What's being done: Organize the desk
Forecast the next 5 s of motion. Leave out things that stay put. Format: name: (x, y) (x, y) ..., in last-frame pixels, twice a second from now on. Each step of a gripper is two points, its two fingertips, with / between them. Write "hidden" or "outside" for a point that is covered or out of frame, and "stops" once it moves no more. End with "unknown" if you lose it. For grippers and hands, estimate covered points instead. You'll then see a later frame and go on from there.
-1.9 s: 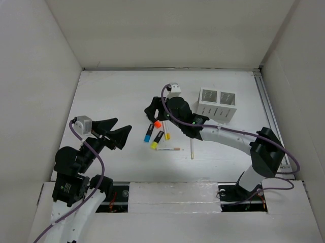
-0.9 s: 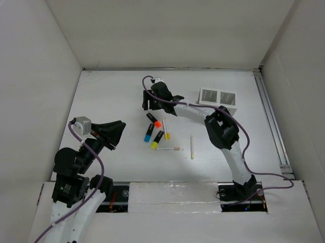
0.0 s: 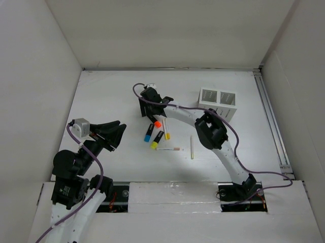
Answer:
orange-capped black highlighter: (154, 120) (154, 120) (154, 120) (157, 118) (176, 94) (203, 84) (212, 88) (210, 93) hidden (210, 100) (210, 100)
right gripper: (143, 117)/(153, 116) (145, 118)/(153, 116) (148, 117)/(154, 116) (152, 114)/(158, 113) (173, 91)/(179, 92) (202, 81)/(207, 84) (211, 85)/(215, 88) (210, 89)/(214, 92) (205, 92)/(212, 95) (166, 106)/(173, 108) (151, 123)/(159, 124)

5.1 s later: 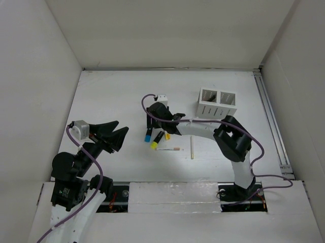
blue-capped black highlighter: (149, 133) (149, 133) (148, 133) (148, 135) (161, 108) (191, 85) hidden hidden hidden hidden (210, 98)
right gripper: (148, 128)/(156, 128) (144, 130)/(154, 131) (144, 131)/(152, 132) (144, 134)/(151, 135) (158, 105)/(164, 106) (189, 82)/(194, 85) (202, 87)/(206, 89) (206, 91)/(210, 93) (202, 94)/(209, 96) (191, 99)/(198, 102) (178, 105)/(185, 108)

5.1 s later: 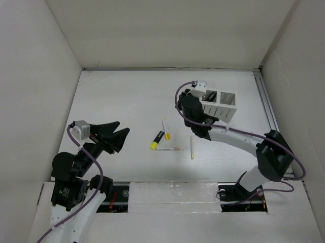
yellow-capped black highlighter: (157, 140) (157, 140) (157, 140) (157, 140) (156, 140) (154, 138) (154, 138) (158, 138) (196, 94) hidden hidden
right gripper: (177, 106)/(183, 109) (171, 127)/(179, 130) (163, 147)/(171, 148) (154, 145)/(163, 145) (150, 142)/(160, 142) (146, 138)/(157, 139) (150, 138)/(157, 137) (154, 137)/(161, 136) (196, 90)/(201, 94) (207, 90)/(212, 93) (204, 93)/(210, 96)

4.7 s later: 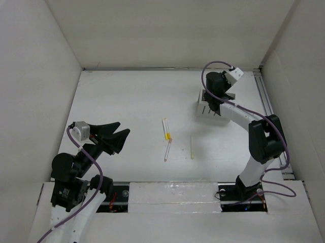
white pen with pale yellow cap: (192, 147) (192, 147) (192, 147) (192, 147) (192, 147) (192, 147) (192, 147) (188, 148) (184, 150) (179, 150) (179, 150)
right gripper: (207, 91)/(211, 94) (203, 94)/(210, 97) (200, 94)/(207, 97) (189, 101)/(196, 104) (183, 120)/(189, 125) (188, 129)/(194, 135) (188, 135)/(194, 141) (179, 139)/(186, 144) (171, 143)/(178, 147) (169, 145)/(177, 148) (172, 146)/(179, 148)

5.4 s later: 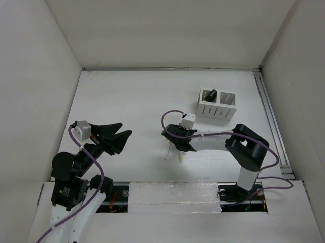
white pen with pale yellow cap: (180, 150) (178, 154) (178, 154) (178, 154) (180, 156) (185, 152) (185, 150) (184, 150) (184, 149) (195, 134) (218, 104)
right gripper: (176, 145)/(182, 147) (176, 145)/(182, 147) (177, 144)/(182, 146) (177, 148)/(182, 150) (178, 149)/(183, 151) (186, 142)/(190, 144) (185, 144)/(190, 146) (181, 148)/(187, 150) (182, 145)/(187, 146) (194, 128)/(198, 130) (220, 97)/(224, 99)

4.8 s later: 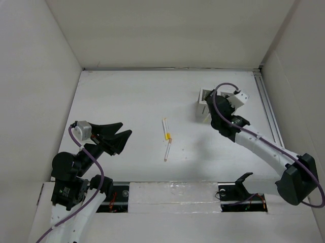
white pen with pale yellow cap: (211, 111) hidden hidden hidden hidden (226, 103) stops
right gripper: (212, 105)/(216, 107) (222, 95)/(226, 98) (224, 93)/(228, 95) (223, 91)/(228, 94) (219, 92)/(225, 94) (207, 96)/(213, 100) (182, 118)/(188, 123) (164, 144)/(172, 147) (162, 150)/(170, 153) (166, 146)/(172, 148) (167, 145)/(172, 148)

